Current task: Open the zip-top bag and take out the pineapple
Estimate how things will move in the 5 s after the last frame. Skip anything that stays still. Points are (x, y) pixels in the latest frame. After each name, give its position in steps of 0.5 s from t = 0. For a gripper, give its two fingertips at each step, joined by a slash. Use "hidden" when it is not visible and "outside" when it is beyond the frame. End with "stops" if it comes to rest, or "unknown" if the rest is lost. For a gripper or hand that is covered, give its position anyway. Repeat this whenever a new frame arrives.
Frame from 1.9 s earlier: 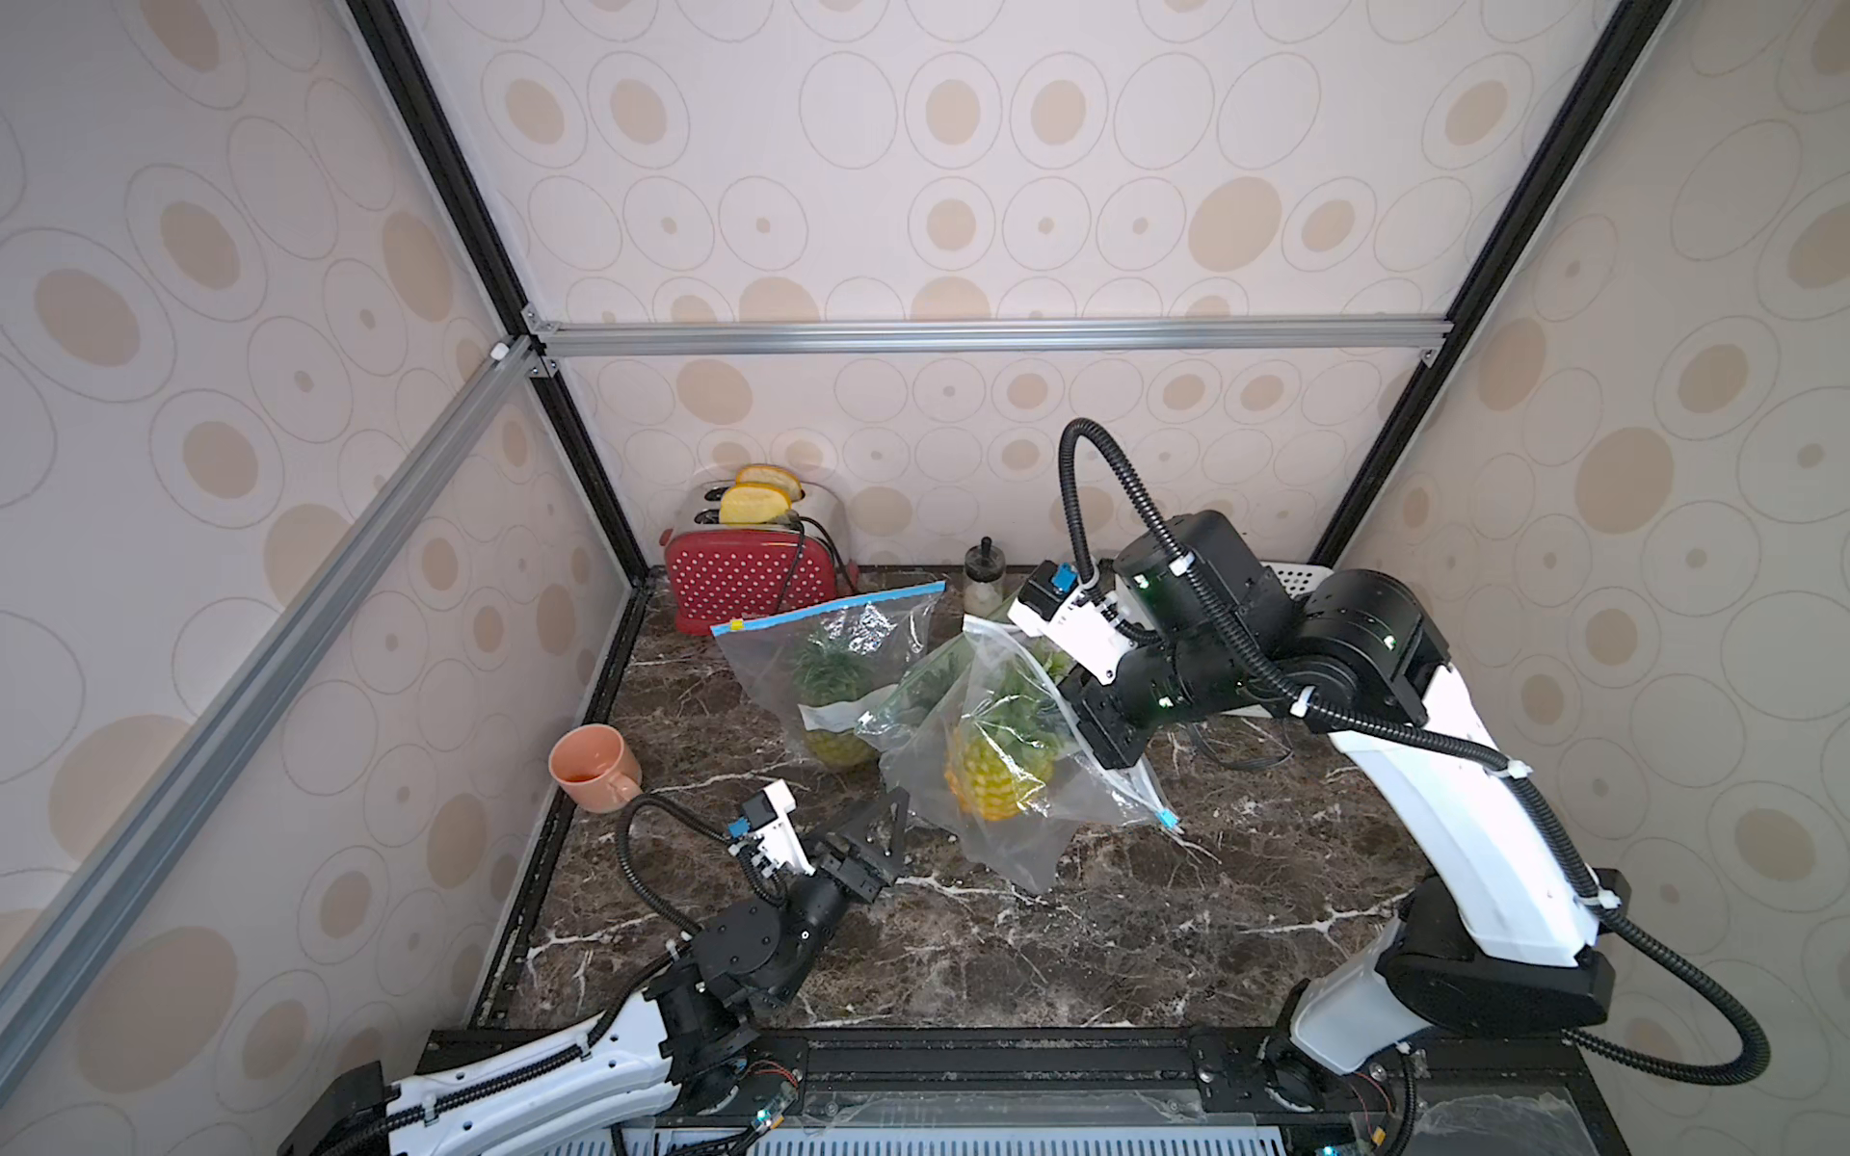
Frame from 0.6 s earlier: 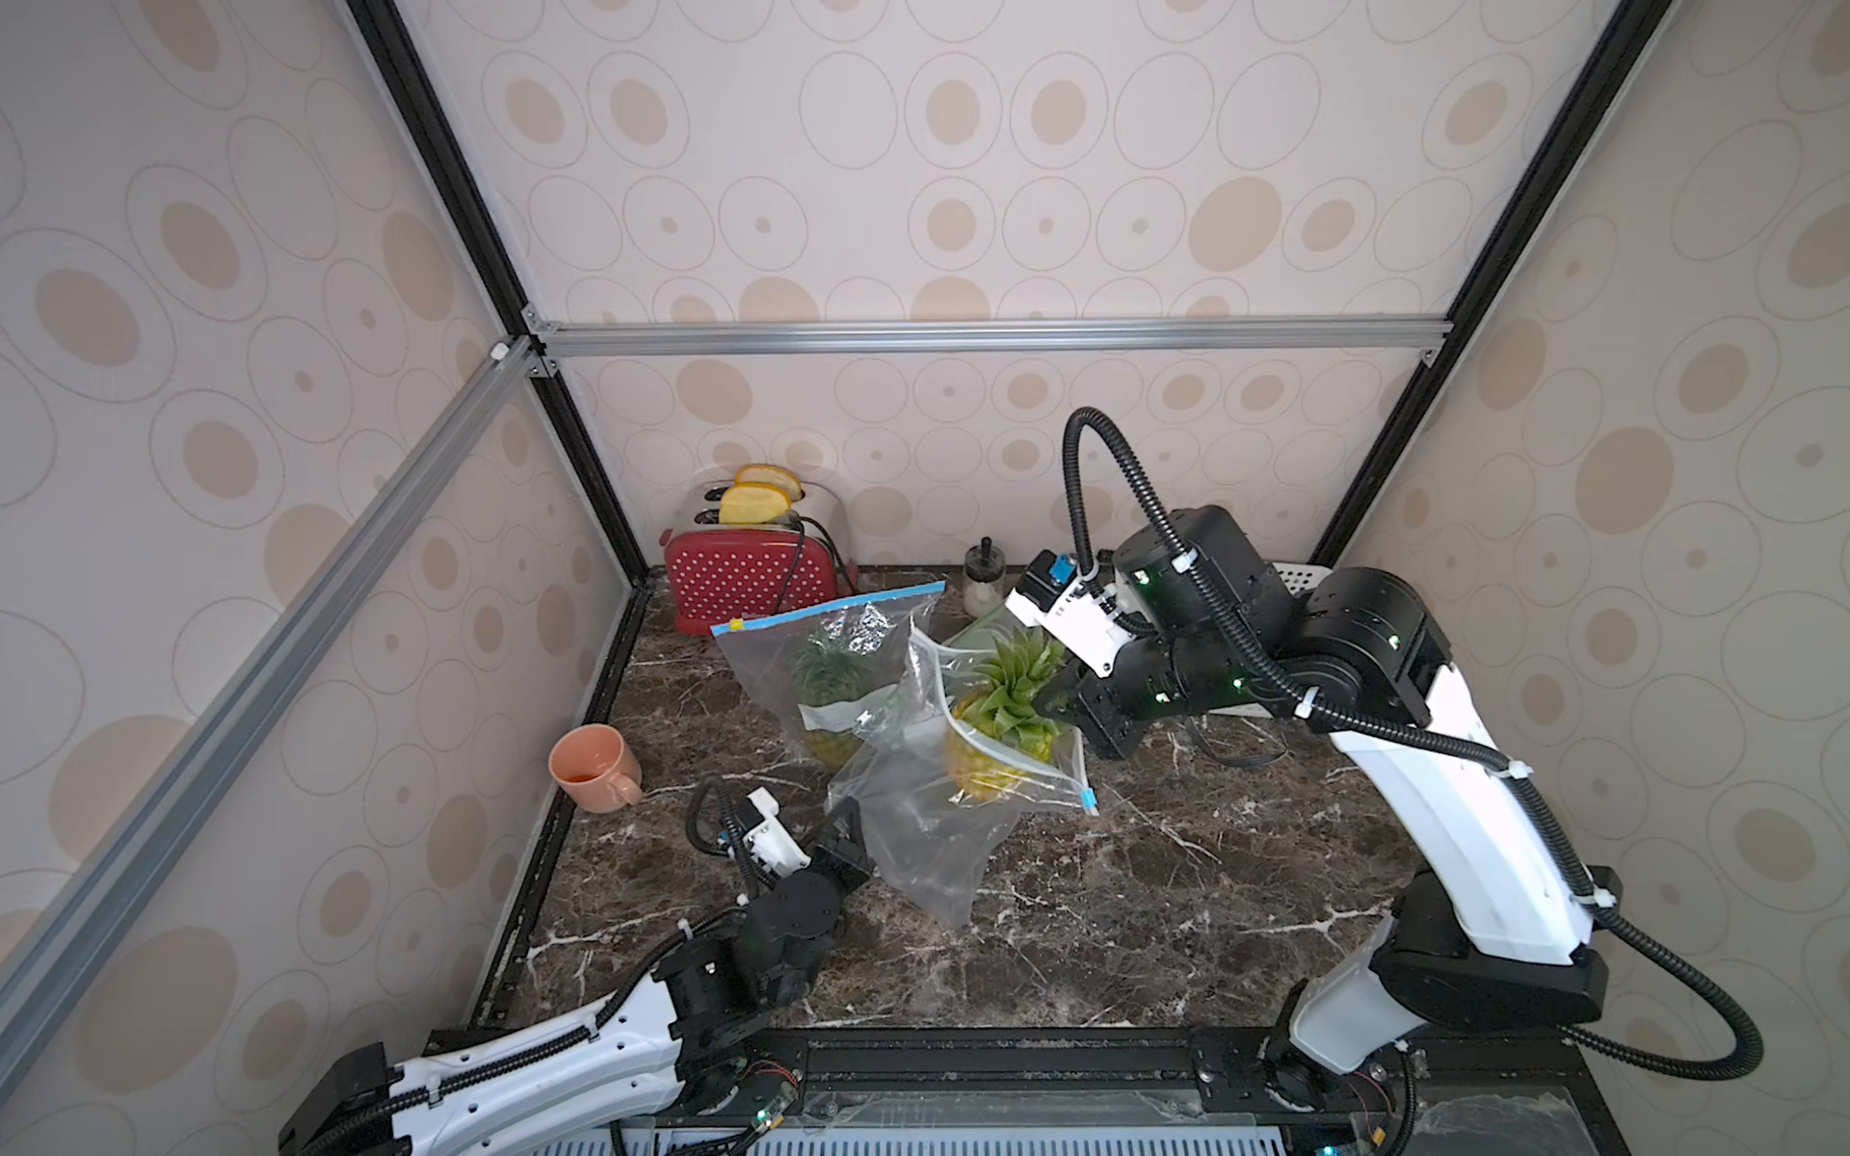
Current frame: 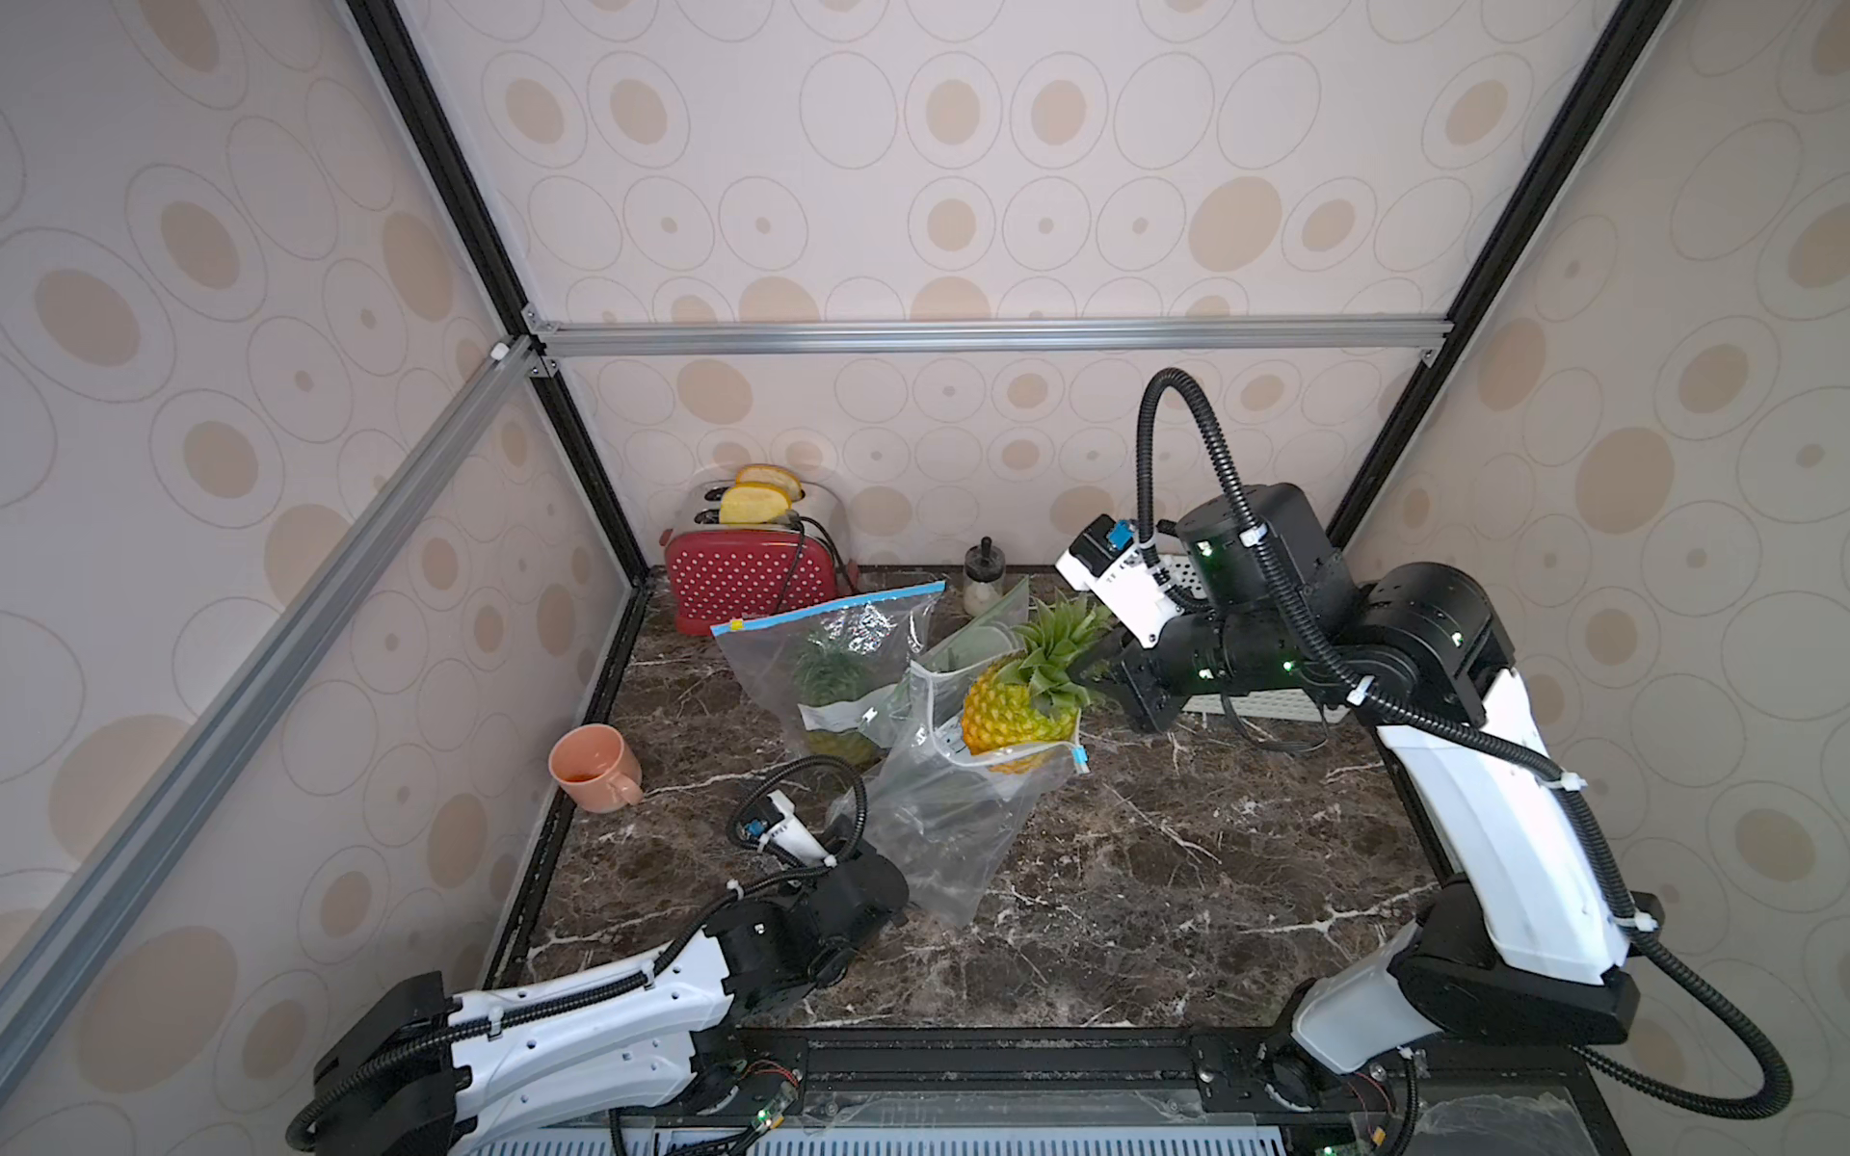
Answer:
yellow pineapple: (1029, 694) (1022, 667) (1044, 666) (1040, 663) (1031, 641) (1037, 644) (1062, 663) (1079, 684) (1091, 680) (1087, 707) (1067, 749)
clear zip bag with blue slider: (963, 783) (982, 771) (988, 766) (1000, 754) (1024, 721) (1029, 723) (1026, 742) (1030, 757) (1045, 755) (1054, 782) (1040, 819)
robot's left gripper: (845, 823)/(846, 822) (872, 805)/(874, 804) (851, 817)/(853, 816) (861, 816)/(863, 815) (906, 783)/(908, 783) (905, 789)/(906, 789) (896, 808)/(898, 808) (889, 821)/(899, 824) (865, 826)/(937, 837) (847, 822)/(930, 823) (923, 767)/(986, 758)
robot's right gripper: (1074, 670)/(1078, 666) (1051, 657)/(1054, 654) (1098, 643)/(1101, 639) (1099, 644)/(1102, 640) (1066, 627)/(1070, 624) (1080, 625)/(1084, 621) (1116, 630)/(1120, 626) (1133, 645)/(1137, 641) (1148, 642)/(1152, 638) (1144, 675)/(1147, 671) (1117, 712)/(1119, 707)

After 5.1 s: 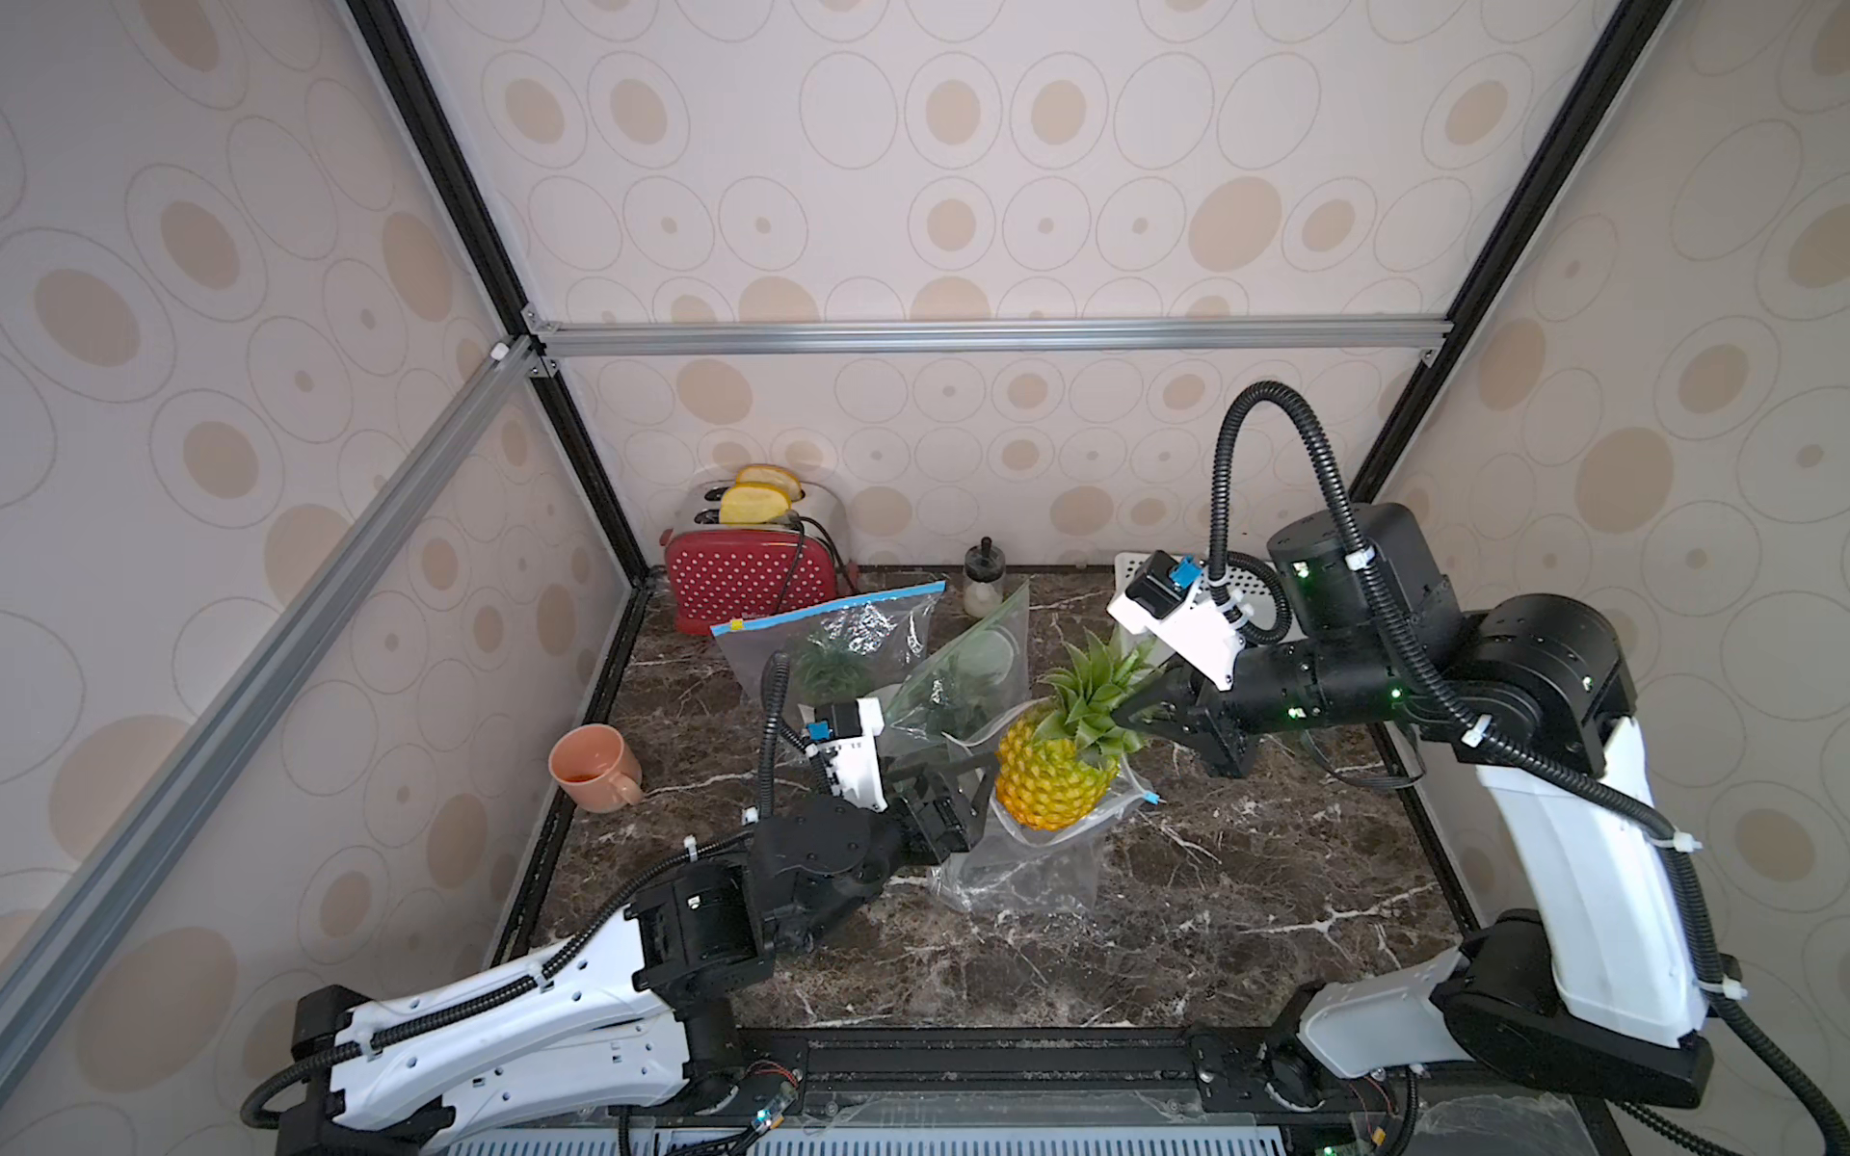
yellow pineapple: (1064, 754) (1052, 766) (1046, 766) (1052, 737) (1055, 695) (1043, 673) (1026, 688) (1008, 704) stops
clear zip bag with blue slider: (1038, 824) (1026, 829) (1041, 815) (1069, 808) (1069, 775) (1062, 769) (1041, 769) (1019, 769) (1002, 762) stops
robot's left gripper: (930, 768)/(992, 760) (946, 752)/(977, 749) (973, 742)/(975, 742) (968, 756)/(970, 756) (940, 795)/(999, 791) (1059, 795)/(1159, 824) (1068, 777)/(1167, 793) (1108, 754)/(1123, 755) (1128, 778)/(1130, 779) (1096, 782)/(1197, 796) (1103, 781)/(1192, 801)
robot's right gripper: (1116, 713)/(1118, 708) (1106, 727)/(1108, 722) (1096, 728)/(1098, 723) (1103, 702)/(1105, 696) (1115, 668)/(1118, 663) (1085, 652)/(1088, 648) (1070, 663)/(1074, 658) (1044, 695)/(1047, 690) (1048, 684)/(1051, 678) (1061, 664)/(1064, 659) (1059, 682)/(1062, 677)

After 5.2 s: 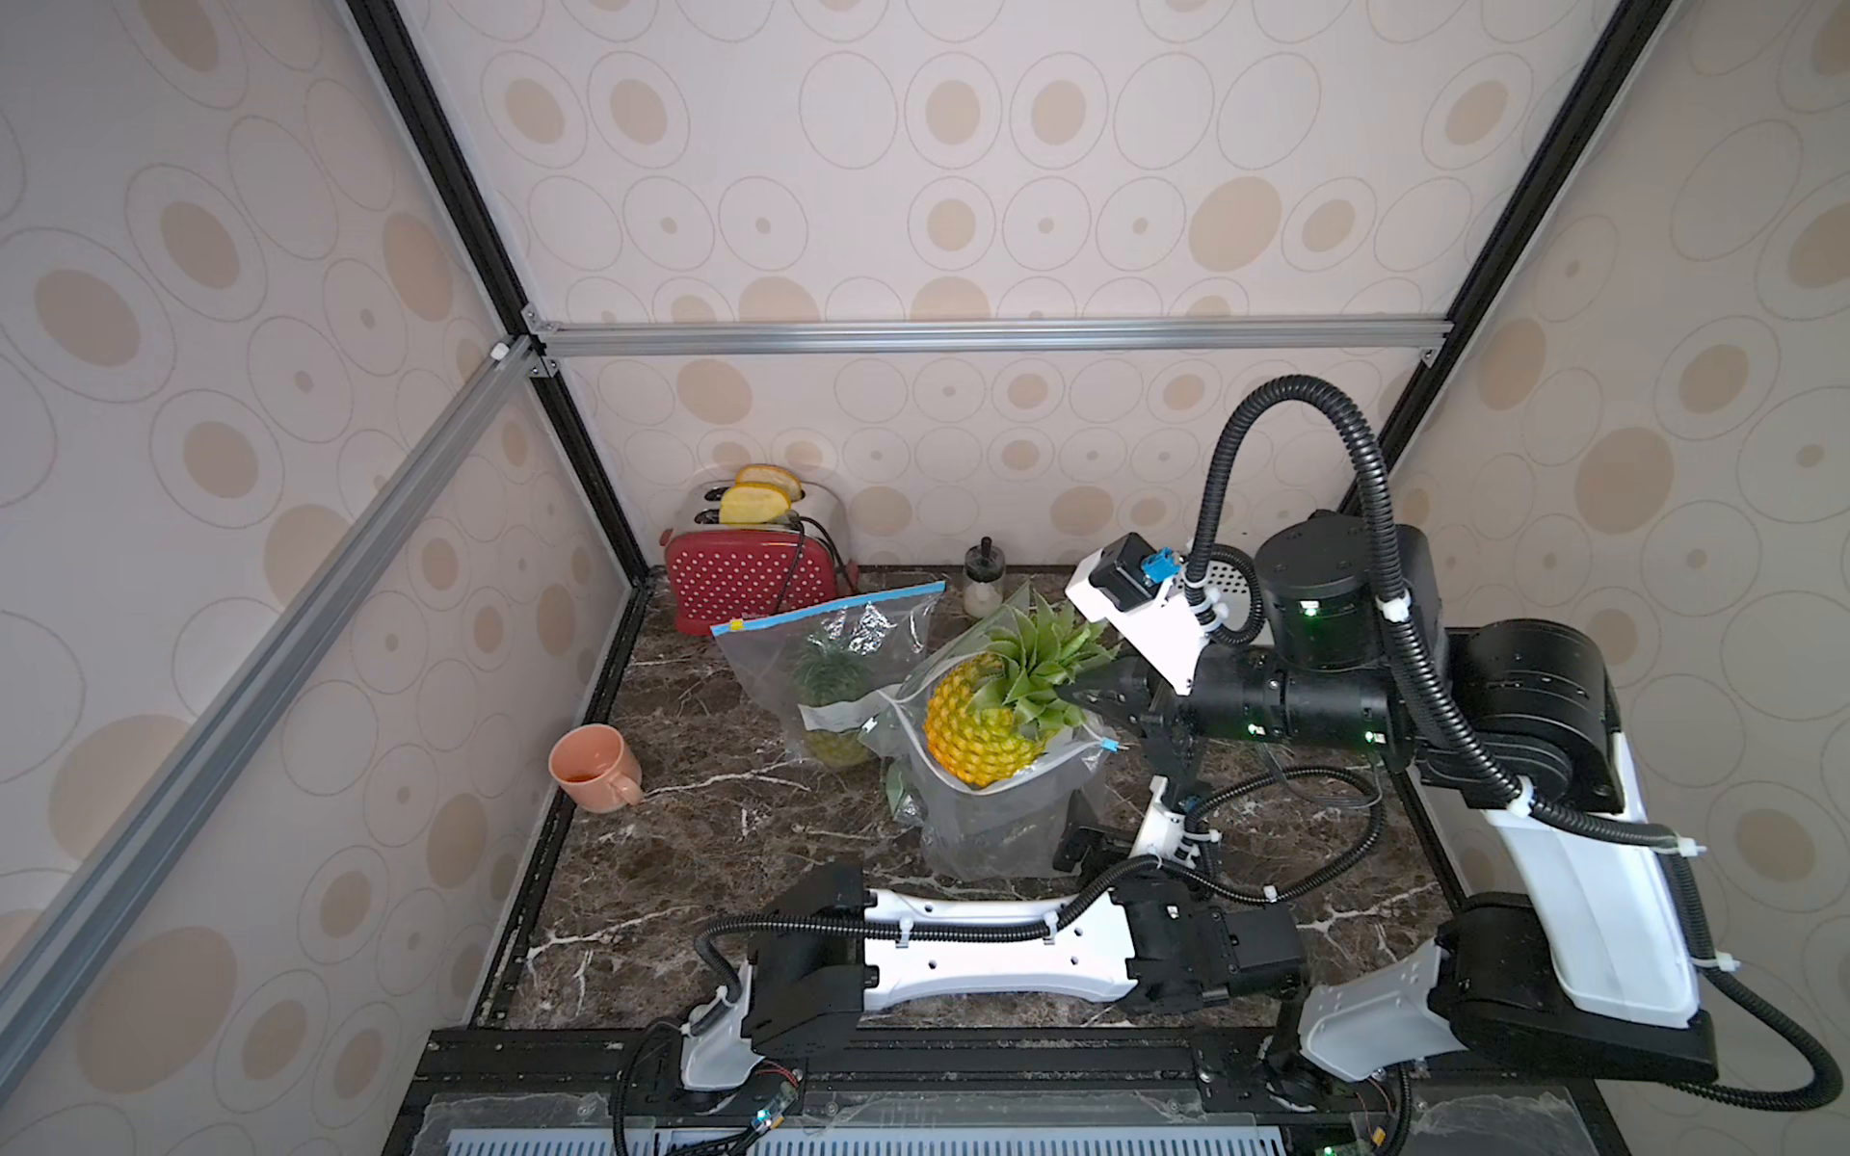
yellow pineapple: (1003, 705) (990, 704) (989, 699) (1004, 690) (996, 687) (996, 690) (1015, 725) (1029, 676) (1139, 613) (1152, 601) (1166, 590)
clear zip bag with blue slider: (997, 772) (976, 766) (966, 759) (974, 754) (964, 739) (958, 739) (963, 775) (966, 766) (896, 740) (785, 764) (673, 787)
robot's left gripper: (1076, 793)/(1162, 813) (1029, 764)/(1102, 777) (1018, 769)/(1091, 785) (1024, 811)/(1097, 841) (956, 746)/(1019, 769) (995, 746)/(1002, 749) (979, 846)/(981, 847) (965, 868)/(972, 873) (989, 848)/(997, 852) (872, 795)/(883, 796) (757, 775)/(768, 773)
robot's right gripper: (1060, 685)/(1063, 680) (1028, 693)/(1030, 687) (1054, 678)/(1057, 672) (1065, 675)/(1068, 669) (1056, 678)/(1059, 672) (1052, 671)/(1055, 665) (1070, 693)/(1073, 687) (1099, 655)/(1102, 648) (1176, 594)/(1181, 590) (1250, 575)/(1254, 573) (1219, 551)/(1223, 550)

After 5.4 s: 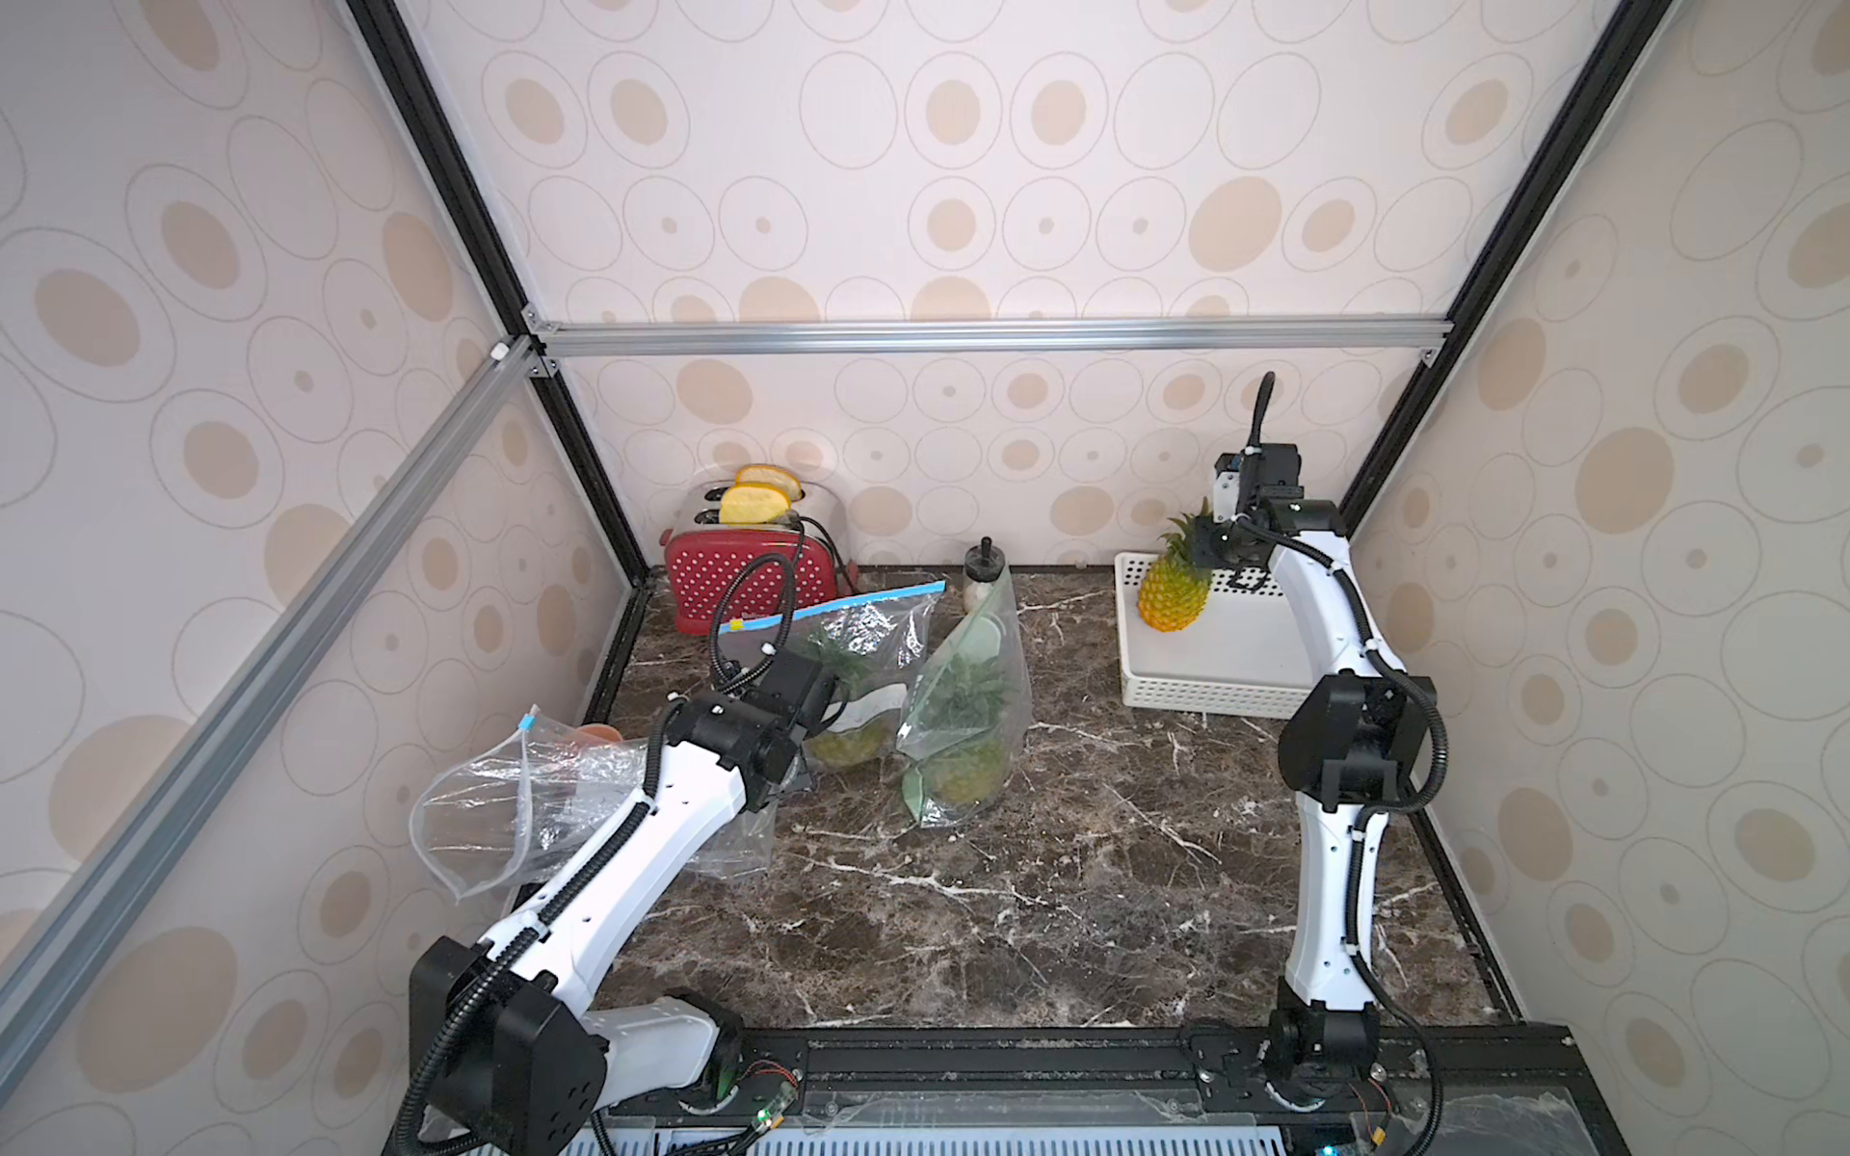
clear zip bag with blue slider: (584, 806) (626, 818) (671, 835) stops
green zip bag with pineapple: (966, 711) (966, 711) (966, 711) (966, 711) (963, 720) (948, 717) (989, 738) (1025, 761) (1039, 773) stops
robot's left gripper: (741, 779)/(752, 775) (712, 781)/(779, 760) (687, 749)/(767, 712) (715, 745)/(790, 708) (722, 755)/(795, 718) (716, 764)/(789, 726) (725, 757)/(797, 719) (730, 757)/(801, 721) (733, 759)/(804, 723) (757, 740)/(825, 706) (764, 727)/(830, 694)
robot's right gripper: (1196, 548)/(1200, 548) (1152, 554)/(1188, 554) (1104, 530)/(1151, 512) (1013, 676)/(1046, 651) (964, 708)/(997, 681) (966, 685)/(967, 684) (1010, 709)/(1012, 709) (1044, 766)/(1046, 766) (1052, 766)/(1076, 772) (1024, 738)/(1065, 721) (968, 763)/(982, 731)

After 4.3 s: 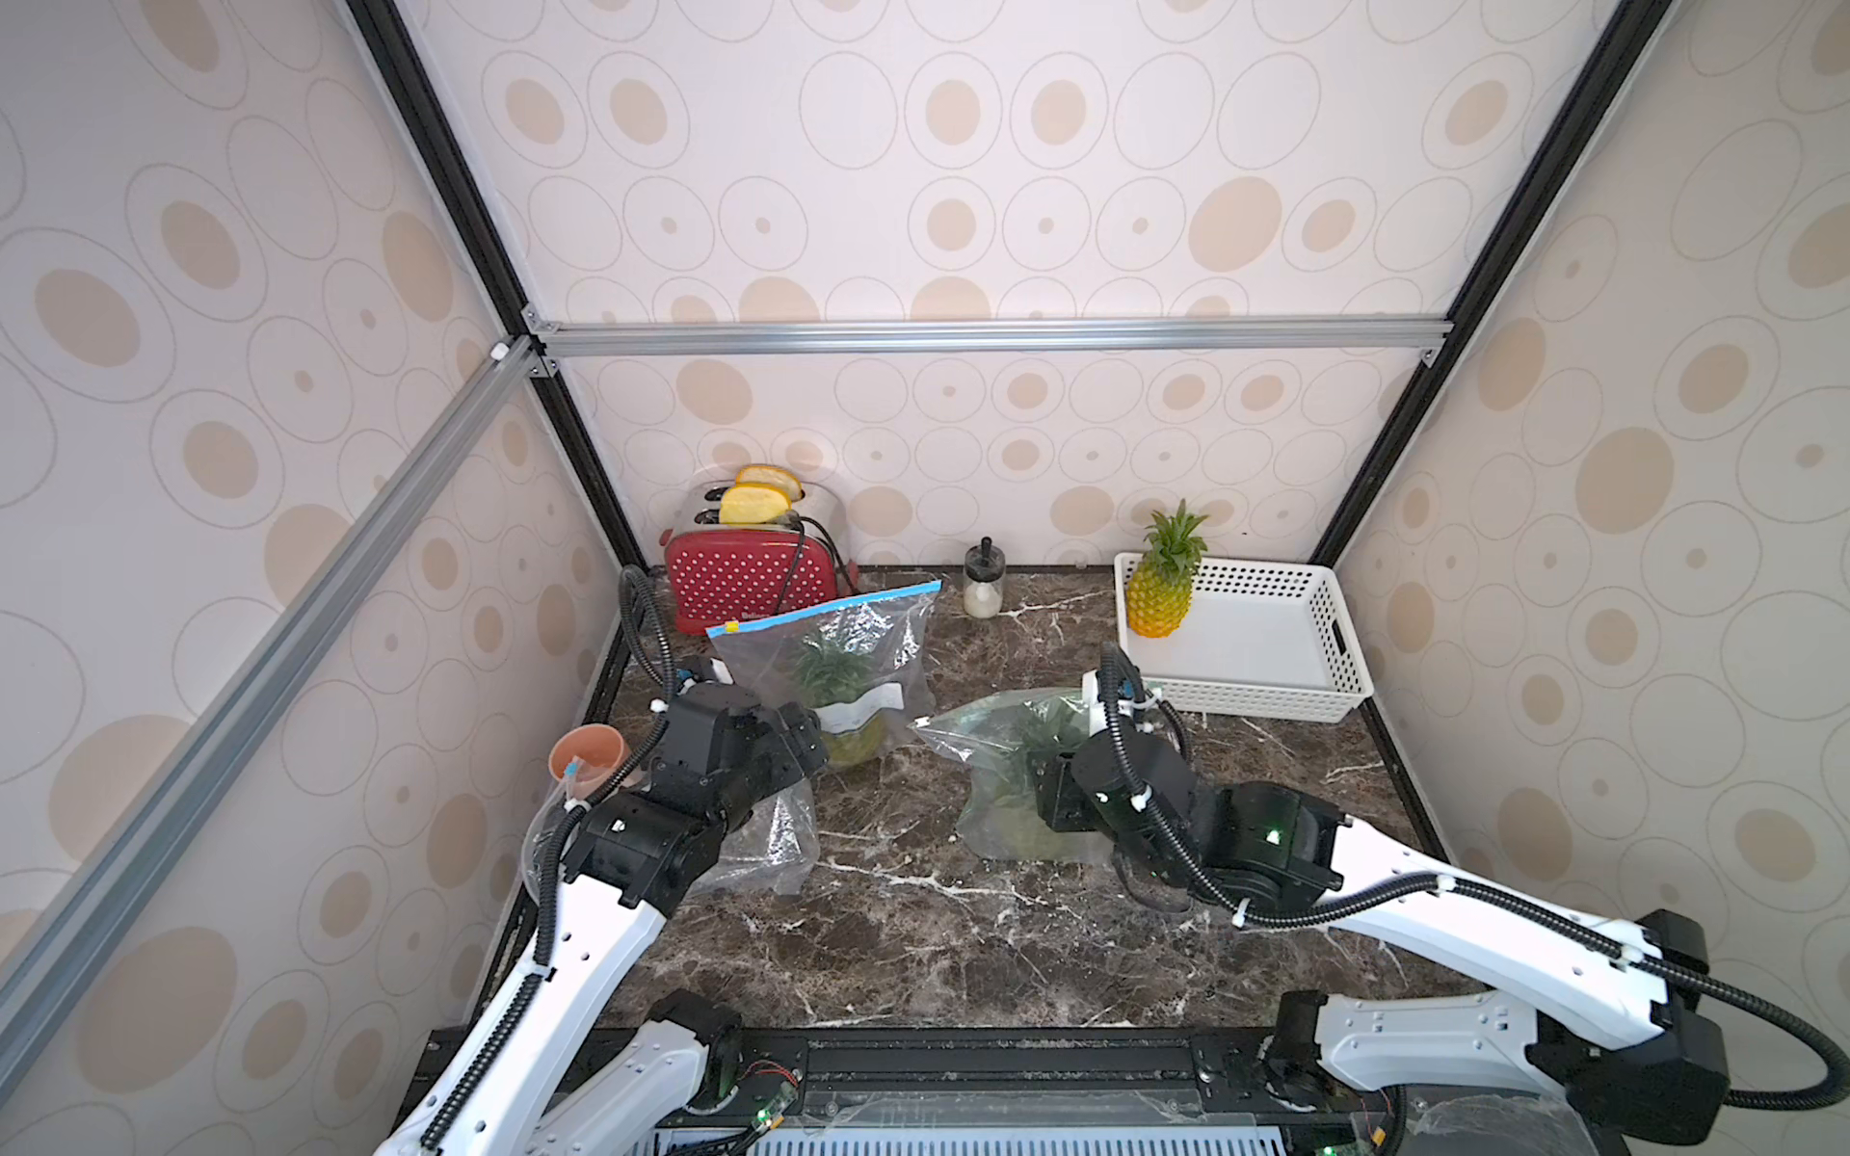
robot's left gripper: (746, 754)/(815, 719) (767, 730)/(833, 697) (769, 735)/(834, 703) (769, 740)/(833, 709) (769, 740)/(835, 709) (769, 740)/(835, 709) (785, 737)/(848, 709) (871, 712)/(911, 717) (914, 705)/(939, 717) (929, 700)/(954, 716) (951, 692)/(962, 700)
robot's right gripper: (1032, 754)/(1073, 754) (997, 751)/(1022, 716) (953, 769)/(960, 741) (942, 744)/(946, 724) (935, 730)/(939, 706) (934, 721)/(939, 698) (934, 713)/(935, 705) (954, 697)/(955, 690) stops

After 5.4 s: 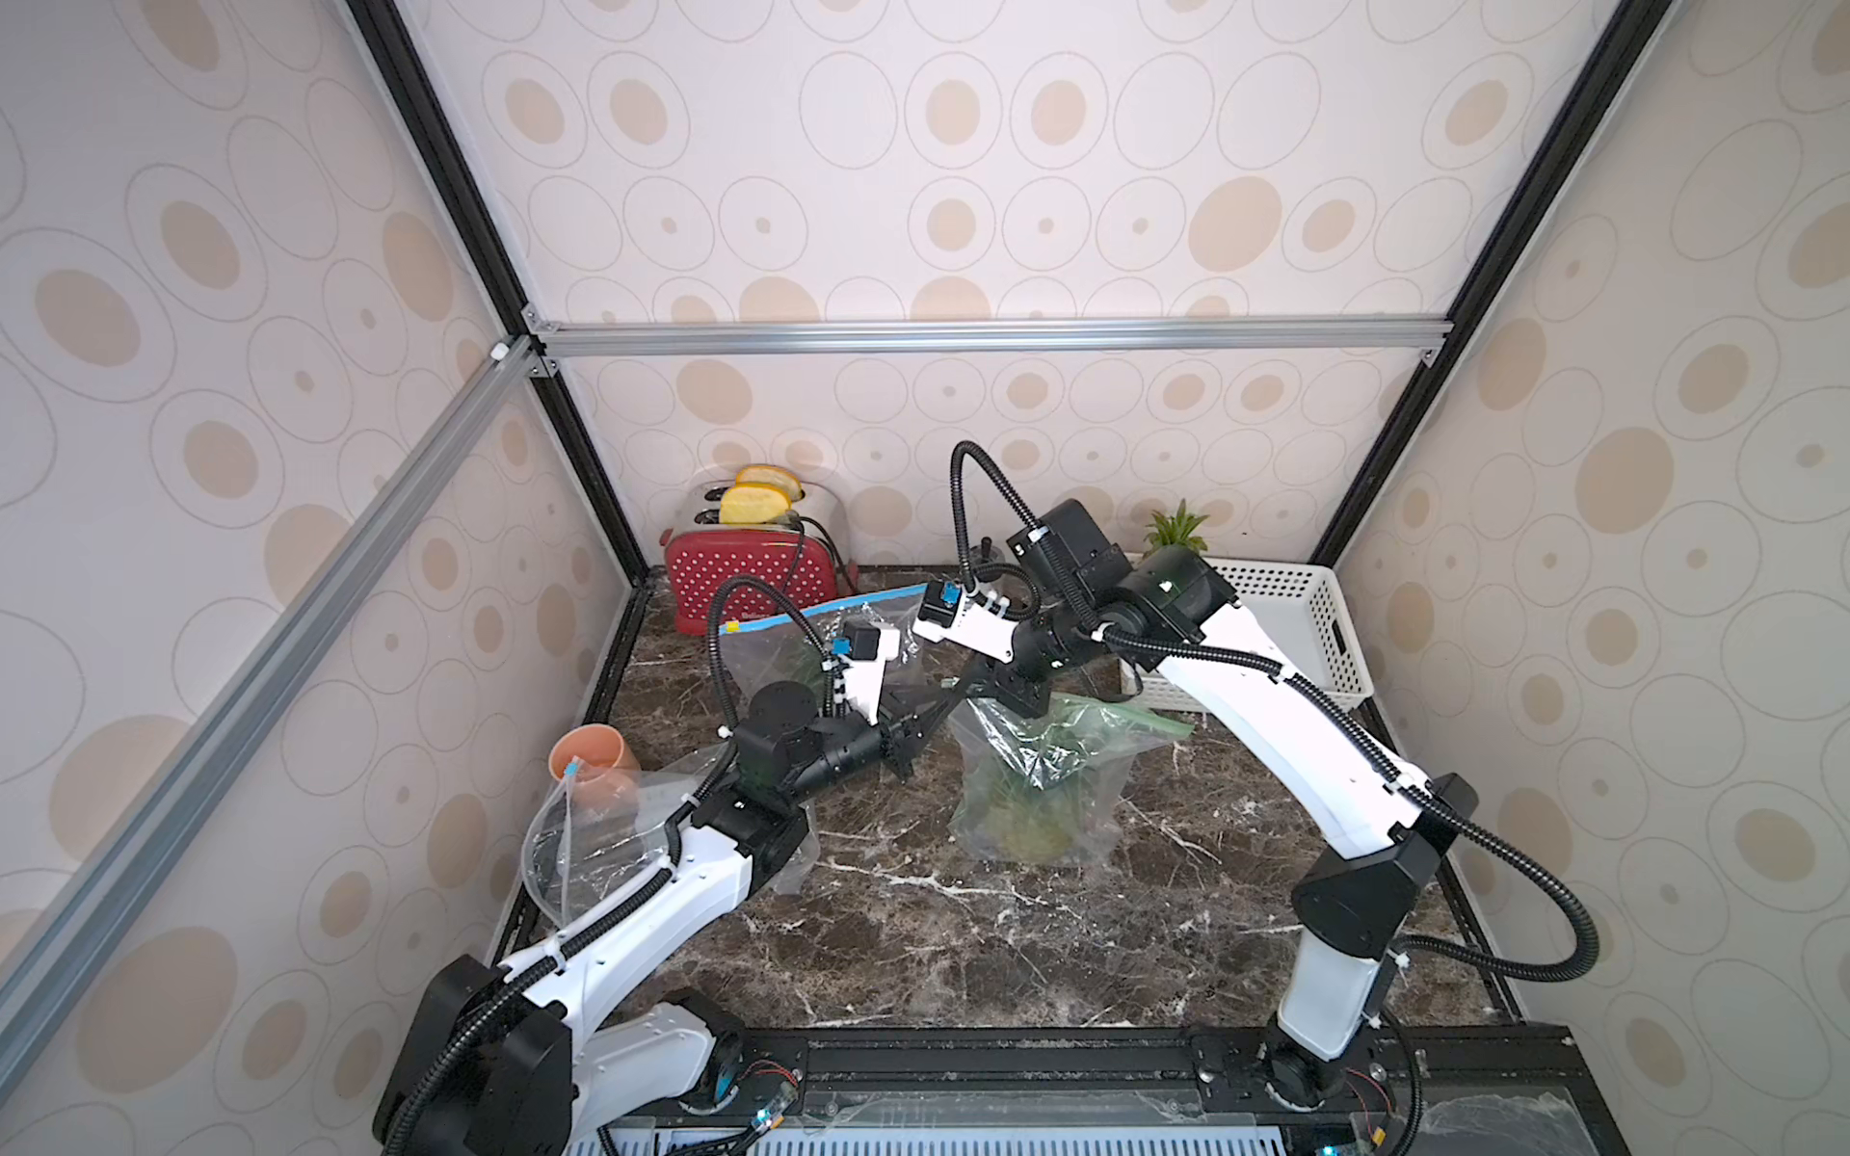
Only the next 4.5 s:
green zip bag with pineapple: (1049, 766) (1037, 768) (1008, 776) (986, 784) stops
robot's left gripper: (956, 691)/(958, 692) (934, 696)/(935, 696) (897, 707)/(899, 707) (862, 717)/(864, 718) (868, 707)/(870, 707) (899, 695)/(900, 695) (888, 705)/(912, 714) (878, 708)/(908, 714) (869, 704)/(896, 700) (870, 707)/(896, 702)
robot's right gripper: (961, 691)/(962, 685) (957, 694)/(958, 687) (1016, 700)/(1018, 694) (1106, 719)/(1109, 713) (1134, 730)/(1148, 708) (1030, 705)/(1039, 695) (967, 691)/(976, 683) (962, 702)/(974, 689) stops

